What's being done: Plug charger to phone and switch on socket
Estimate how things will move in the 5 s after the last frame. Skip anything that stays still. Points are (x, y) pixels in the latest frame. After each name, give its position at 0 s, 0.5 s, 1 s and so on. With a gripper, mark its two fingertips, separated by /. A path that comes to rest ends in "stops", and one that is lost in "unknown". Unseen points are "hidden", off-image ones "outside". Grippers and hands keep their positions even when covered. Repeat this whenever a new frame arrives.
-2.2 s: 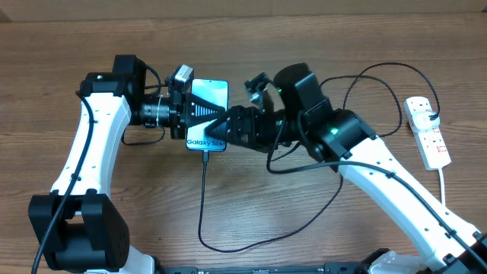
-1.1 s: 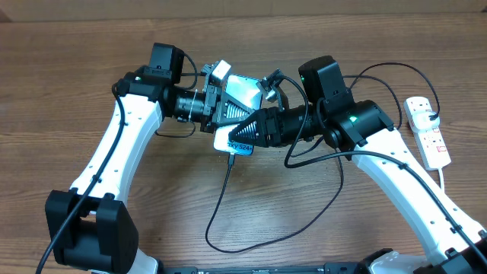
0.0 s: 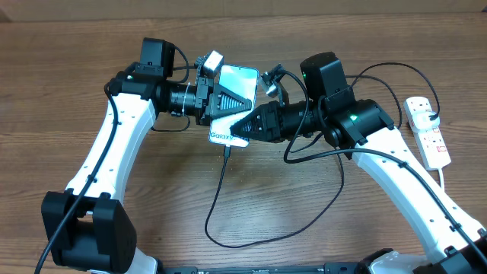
blue-screen smartphone: (234, 106) (235, 103) (237, 100) (242, 104) (251, 115) (261, 126) (259, 132) (255, 135) (250, 139) (247, 139) (247, 141)
black charger cable: (330, 146) (332, 146) (334, 146) (336, 148) (338, 149) stops
robot's left gripper: (250, 108)/(250, 108) (247, 111)/(250, 106) (242, 115)/(252, 105) (223, 112)/(240, 97) (205, 113)/(228, 98) (165, 121)/(199, 109) (160, 121)/(195, 110) stops
robot's right gripper: (235, 131)/(237, 131) (236, 126)/(238, 126) (240, 123)/(240, 123) (245, 126)/(245, 126) (265, 135)/(265, 135) (265, 144)/(265, 144) (262, 151)/(262, 151) (254, 156)/(254, 156) (252, 156)/(252, 156) (249, 159)/(249, 159) (248, 157)/(250, 157)

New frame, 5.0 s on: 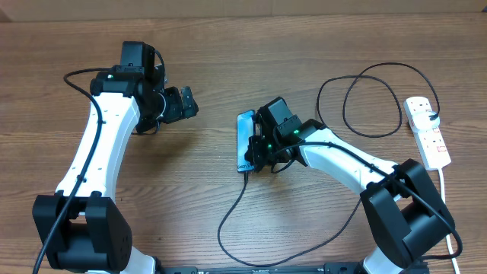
robot's right gripper: (248, 157)/(250, 157) (249, 157)/(254, 157) (248, 156)/(255, 156) (256, 156)/(256, 156) (272, 150)/(272, 150) (314, 144)/(314, 144) (355, 152)/(356, 153) (390, 148)/(391, 150) (422, 140)/(427, 150) (441, 130)/(451, 155) (448, 129)/(461, 164)

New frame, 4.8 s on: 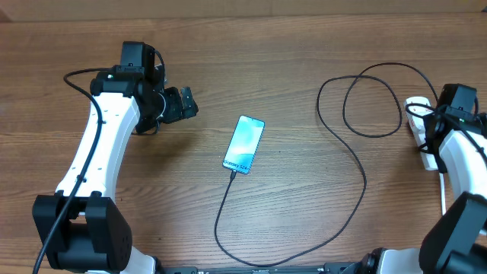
robot's right gripper: (443, 127)/(455, 163) (456, 125)/(472, 159) (455, 133)/(470, 165) (464, 119)/(485, 152) (445, 132)/(467, 162) (449, 127)/(471, 156) (447, 125)/(471, 153) (442, 127)/(465, 155) (440, 130)/(463, 158) (439, 132)/(462, 160) (436, 131)/(459, 159)

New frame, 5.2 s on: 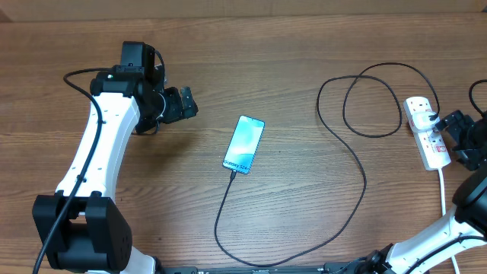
robot's left gripper: (160, 121)/(194, 110) (160, 121)/(194, 110) (160, 121)/(194, 110) (160, 121)/(194, 110) (160, 121)/(194, 110) (160, 121)/(194, 110) (160, 121)/(194, 110) (160, 121)/(194, 110) (163, 118)/(198, 108) (150, 107)/(191, 100) (142, 110)/(185, 104)
robot's right gripper: (435, 132)/(458, 160) (432, 134)/(455, 162) (434, 136)/(459, 164) (427, 132)/(453, 158) (422, 125)/(448, 151) (418, 122)/(446, 146) stops

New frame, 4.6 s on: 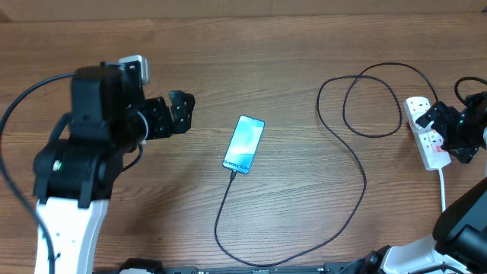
robot's left gripper: (145, 107)/(188, 101) (144, 119)/(186, 112) (159, 137)/(195, 134) (165, 136)/(200, 141) (167, 154)/(200, 160) (158, 166)/(192, 167) (147, 159)/(186, 164) stops
robot's right gripper: (418, 122)/(446, 146) (418, 122)/(446, 146) (418, 122)/(446, 146) (418, 122)/(446, 146) (418, 122)/(446, 146) (418, 122)/(446, 146) (418, 122)/(446, 146) (418, 122)/(446, 146) (418, 122)/(446, 146) (418, 122)/(446, 146) (433, 110)/(464, 136)

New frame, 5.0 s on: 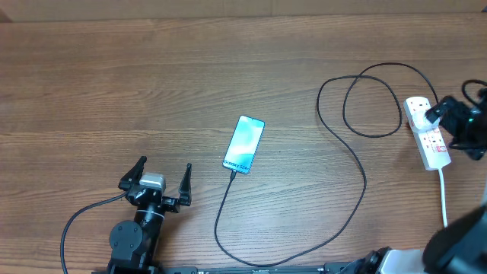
robot's right gripper: (431, 112)/(461, 138) (401, 96)/(437, 114) (356, 97)/(393, 106) (351, 112)/(387, 120) (338, 144)/(371, 151) (333, 154)/(365, 159) (331, 159)/(362, 163) (331, 160)/(363, 160) (331, 164)/(363, 163) (331, 172)/(363, 171) (336, 162)/(371, 157)

